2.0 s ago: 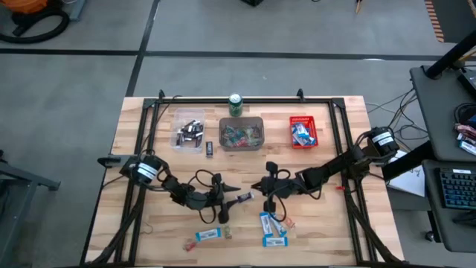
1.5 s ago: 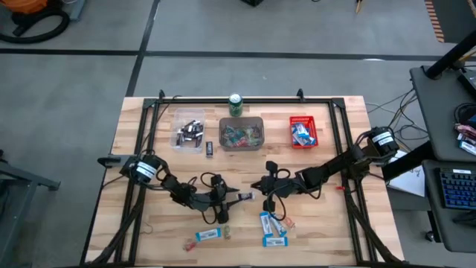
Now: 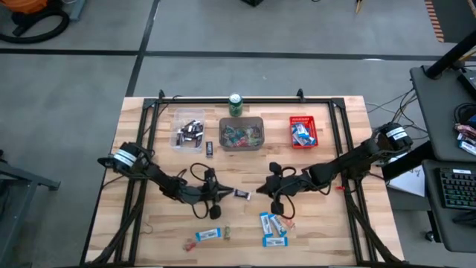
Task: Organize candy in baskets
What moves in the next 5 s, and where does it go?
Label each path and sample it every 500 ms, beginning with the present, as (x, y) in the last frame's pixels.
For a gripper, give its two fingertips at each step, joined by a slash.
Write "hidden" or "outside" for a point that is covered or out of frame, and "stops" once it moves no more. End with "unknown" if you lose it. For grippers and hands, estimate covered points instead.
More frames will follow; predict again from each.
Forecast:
dark wrapped chocolate bar: (242, 194) (242, 194) (241, 194) (240, 195) (241, 194) (229, 178) (190, 131) stops
robot's left gripper: (234, 190)/(234, 191) (238, 186)/(239, 195) (239, 192)/(239, 197) (240, 196)/(240, 196) (240, 194)/(240, 194) (230, 181)/(230, 181) (189, 137)/(189, 137) (186, 135)/(191, 137) (207, 160)/(211, 165) (217, 176)/(217, 177) (213, 166)/(213, 166)

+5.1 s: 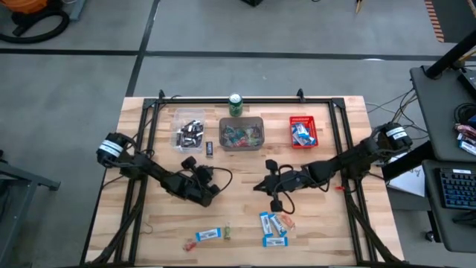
dark wrapped chocolate bar: (210, 149) (210, 149) (210, 149) (210, 149) (210, 149) (215, 162) (216, 173) (217, 180) (217, 182) (216, 185) (192, 156)
robot's left gripper: (213, 167)/(213, 167) (213, 173)/(213, 173) (212, 170)/(212, 170) (210, 159)/(210, 159) (210, 155)/(210, 155) (213, 169)/(213, 169) (213, 182)/(213, 183) (212, 175)/(217, 184) (215, 179)/(219, 186) (216, 185)/(217, 187) (206, 171)/(207, 173)
robot's right gripper: (253, 189)/(253, 189) (251, 177)/(251, 177) stops

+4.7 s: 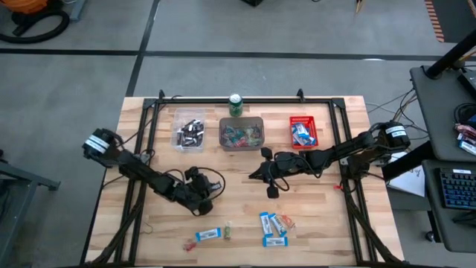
dark wrapped chocolate bar: (214, 187) (178, 136) (184, 128) (191, 129) stops
robot's left gripper: (215, 186)/(215, 188) (189, 143)/(190, 144) (177, 126)/(181, 127) (180, 126)/(185, 128) (193, 149)/(196, 153) (195, 193)/(196, 199) (196, 210)/(196, 216) (197, 206)/(198, 213) (198, 205)/(199, 212) (199, 210)/(200, 216) (201, 208)/(202, 214)
robot's right gripper: (249, 177)/(249, 177) (249, 176)/(249, 176) (246, 174)/(246, 174) (248, 176)/(248, 175) (251, 186)/(251, 186) (262, 191)/(262, 191) (299, 215)/(300, 215) (287, 226)/(293, 220) (286, 217)/(288, 215) (291, 191)/(291, 191) (295, 160)/(295, 160)

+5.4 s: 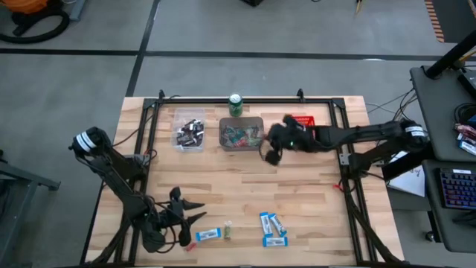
orange wrapped candy: (263, 136) (248, 128) (242, 132) stops
blue and white candy bar: (208, 234) (208, 234) (208, 234) (208, 234) (208, 234) (208, 234) (208, 230) (214, 209) (221, 199) (228, 192) (235, 185)
robot's left gripper: (204, 206)/(206, 212) (210, 205)/(212, 211) (212, 205)/(214, 211) (214, 214)/(215, 220) (211, 221)/(212, 230) (208, 230)/(210, 239) (206, 228)/(207, 230) (213, 207)/(214, 209) (227, 189)/(228, 190) (233, 184)/(234, 186) (237, 182)/(239, 183)
robot's right gripper: (265, 139)/(265, 138) (248, 128)/(249, 127) (244, 133)/(244, 132) (243, 133)/(246, 127) (247, 142)/(251, 132) (255, 166)/(257, 154) (260, 188)/(261, 177) (258, 190)/(259, 180) (250, 184)/(252, 174) (240, 183)/(242, 173) (240, 181)/(242, 173)

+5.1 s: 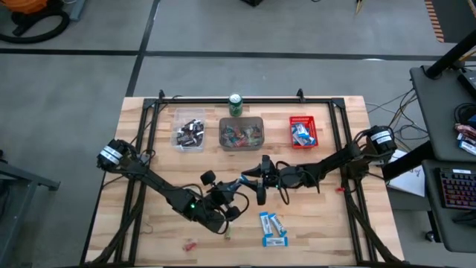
blue and white candy bar: (237, 184) (260, 164) (283, 143) (297, 131) hidden hidden (300, 123) stops
robot's left gripper: (238, 182)/(239, 183) (238, 180)/(241, 183) (231, 178)/(236, 187) (225, 185)/(228, 194) (210, 189)/(212, 198) (198, 196)/(200, 205) (198, 208)/(200, 217) (196, 225)/(198, 234) (192, 237)/(195, 246) (192, 246)/(194, 254) (190, 248)/(193, 256)
robot's right gripper: (240, 180)/(241, 173) (240, 178)/(240, 177) (260, 153)/(261, 152) (303, 131)/(304, 130) (305, 125)/(306, 124) (302, 120)/(308, 117) (289, 111)/(293, 106) (283, 160)/(283, 156) (282, 183)/(282, 178) (282, 188)/(282, 183) (282, 188)/(282, 183)

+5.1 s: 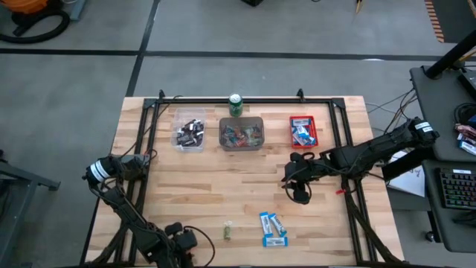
red wrapped candy: hidden hidden (206, 219) (211, 191) hidden (242, 156) stops
robot's left gripper: (191, 247)/(193, 255) (194, 242)/(194, 242) (209, 221)/(209, 221) (214, 188)/(214, 188) (236, 156)/(236, 156) (239, 136)/(239, 136) (234, 180)/(234, 180) (233, 189)/(233, 189) (217, 171)/(217, 171) (213, 161)/(213, 161) (215, 160)/(215, 160)
robot's right gripper: (282, 187)/(282, 183) (282, 187)/(282, 182) (276, 187)/(275, 183) (270, 181)/(269, 177) (270, 182)/(270, 178) (271, 182)/(270, 178) (270, 181)/(270, 178) (261, 175)/(261, 172) (249, 173)/(250, 169) (243, 168)/(246, 159) (245, 164)/(249, 157)

